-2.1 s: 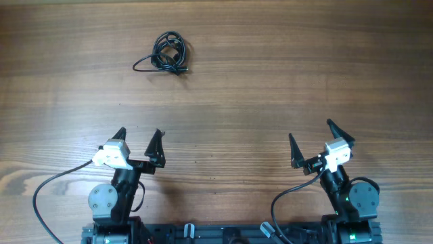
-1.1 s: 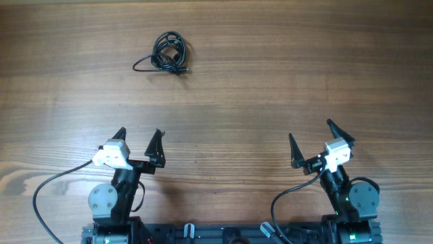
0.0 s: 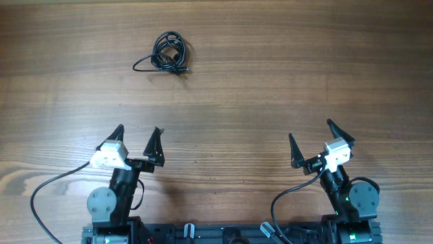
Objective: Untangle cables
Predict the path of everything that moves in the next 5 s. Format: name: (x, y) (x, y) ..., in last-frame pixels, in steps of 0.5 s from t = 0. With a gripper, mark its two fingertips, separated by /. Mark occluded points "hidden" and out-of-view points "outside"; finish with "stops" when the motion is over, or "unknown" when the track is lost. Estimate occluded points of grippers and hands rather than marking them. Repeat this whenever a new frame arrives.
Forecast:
tangled black cable bundle: (167, 56) (167, 56) (167, 56) (167, 56) (167, 56) hidden hidden (184, 96) (202, 107) stops
robot's left gripper: (123, 125)/(156, 128) (115, 121)/(150, 129) (116, 75)/(151, 72) (157, 73)/(157, 73) (169, 66)/(175, 63) (166, 62)/(187, 53) (180, 56)/(180, 56) (183, 79)/(183, 79) (200, 86)/(200, 86) (200, 92)/(200, 92) (200, 90)/(200, 90)
robot's right gripper: (291, 135)/(326, 121) (291, 135)/(326, 121) (291, 135)/(326, 121) (291, 135)/(326, 121) (291, 135)/(326, 121) (291, 135)/(326, 121) (291, 135)/(326, 121) (291, 135)/(326, 121) (291, 135)/(326, 121) (292, 133)/(329, 120) (300, 125)/(339, 109)

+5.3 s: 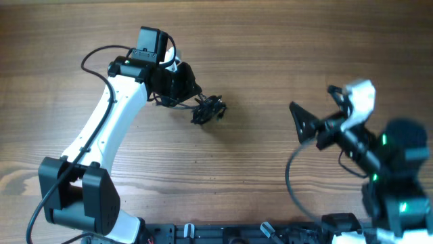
robot's left gripper: (200, 91)/(200, 91) (201, 82)/(201, 82) (195, 81)/(195, 81) (191, 82)/(191, 82) (199, 91)/(199, 90) stops
robot's right gripper: (292, 104)/(327, 88) (254, 103)/(268, 100) (213, 113)/(230, 112) (209, 99)/(224, 100) (211, 103)/(226, 105) (210, 113)/(224, 115) (207, 113)/(218, 112) (208, 113)/(217, 111) (201, 129)/(209, 130) (203, 122)/(209, 124) (204, 117)/(209, 119)

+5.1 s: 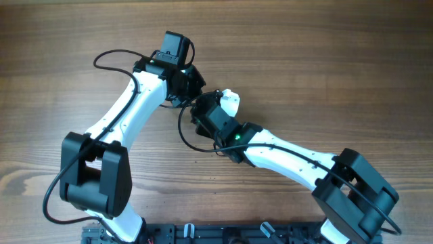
robot's left gripper: (200, 93)/(200, 92) (199, 93)/(199, 92) (198, 93)/(198, 93) (198, 93)/(199, 93) (198, 93)/(199, 93) (197, 92)/(198, 92) (197, 93)/(198, 92) (197, 93)/(198, 92) (197, 93)/(198, 92) (197, 92)/(198, 91) (181, 92)/(181, 92)
robot's right gripper: (204, 118)/(208, 119) (202, 121)/(203, 121) (191, 133)/(199, 134) (191, 127)/(198, 129) (193, 125)/(197, 127) (194, 121)/(199, 122) (186, 130)/(192, 131) (190, 122)/(196, 124) (192, 113)/(197, 115) (197, 110)/(197, 110) (221, 105)/(221, 105)

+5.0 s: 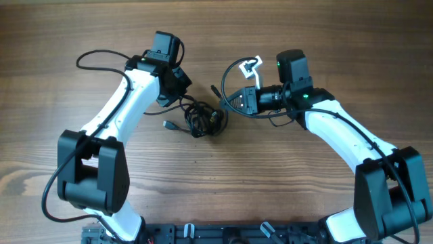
tangled black cable bundle: (201, 118) (202, 121) (202, 121) (205, 121) (210, 126) (211, 126) (211, 125) (211, 124) (211, 123) (214, 123) (219, 124)
robot's left gripper: (180, 92)/(180, 92) (179, 92)/(179, 92) (182, 92)/(182, 92) (199, 88)/(199, 88) (211, 89)/(211, 89) (215, 89)/(215, 89) stops
robot's right gripper: (221, 105)/(221, 105) (240, 115)/(240, 115) (223, 116)/(237, 116) (212, 121)/(229, 112) (210, 110)/(224, 103) (212, 111)/(217, 109) (206, 112)/(209, 111) (208, 110)/(213, 108) (210, 104)/(213, 104) (217, 106)/(218, 106) (232, 99)/(233, 98)

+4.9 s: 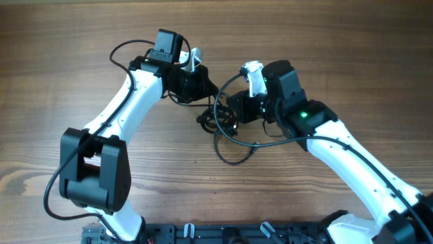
tangled black cable bundle: (219, 123) (219, 127) (213, 127) (213, 127) (213, 127) (213, 126) (219, 120) (221, 117) (223, 117) (229, 119) (228, 116)
robot's left gripper: (216, 91)/(216, 91) (216, 89)/(216, 89) (206, 89)/(206, 89) (206, 89)/(206, 88) (206, 88)/(206, 88) (205, 89)/(208, 87) (198, 91)/(218, 84) (196, 90)/(206, 90) (199, 100)/(210, 102) (200, 104)/(213, 109) (200, 98)/(209, 103)
robot's right gripper: (229, 100)/(230, 100) (248, 88)/(249, 88) (242, 97)/(247, 97) (201, 111)/(211, 110) (206, 109)/(206, 109) (208, 108)/(209, 108) (214, 106)/(214, 106) (225, 98)/(225, 98) stops

